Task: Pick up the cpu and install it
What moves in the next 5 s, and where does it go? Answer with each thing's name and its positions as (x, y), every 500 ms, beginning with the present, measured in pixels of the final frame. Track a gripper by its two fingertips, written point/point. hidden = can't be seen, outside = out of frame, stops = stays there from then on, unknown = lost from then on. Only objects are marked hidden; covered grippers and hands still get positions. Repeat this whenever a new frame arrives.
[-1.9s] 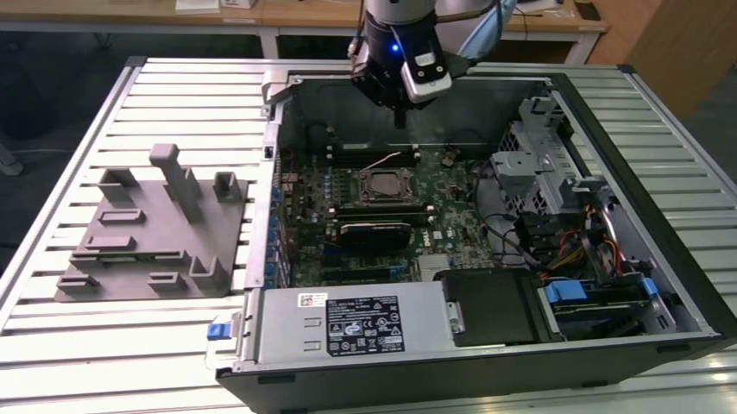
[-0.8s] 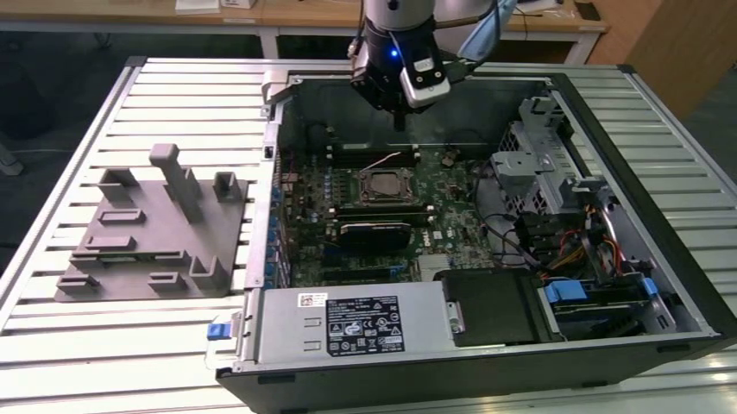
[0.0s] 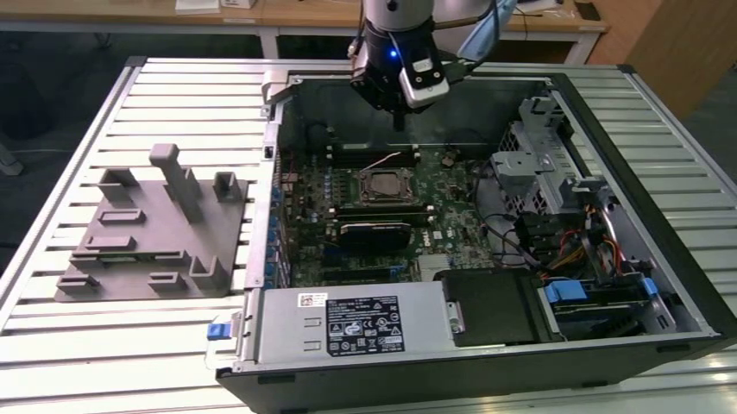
gripper: (399, 132)/(398, 132) (398, 135)/(398, 135) (398, 138)/(398, 138) (398, 140)/(397, 140) (398, 142)/(397, 142) (397, 143)/(397, 143) (397, 144)/(397, 144) (397, 147)/(397, 147) stops

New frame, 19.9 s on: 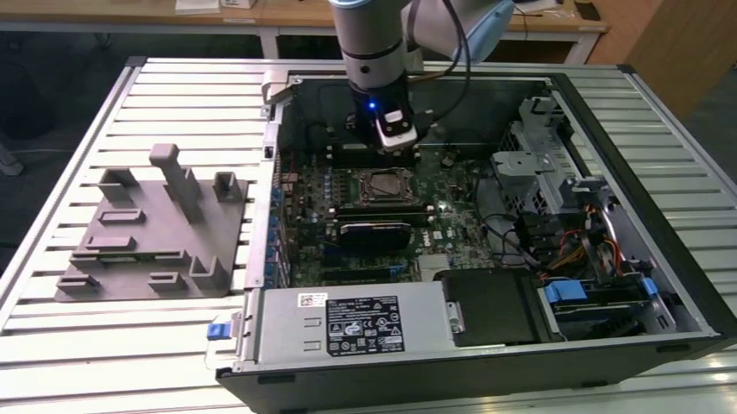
gripper: (391, 166)/(390, 166) (390, 167)/(390, 167) (390, 168)/(390, 168) (391, 165)/(390, 165) (391, 163)/(391, 163) (391, 163)/(390, 163) (389, 166)/(389, 166) (388, 171)/(387, 171) (387, 178)/(386, 178) (386, 183)/(386, 183) (386, 186)/(385, 186)

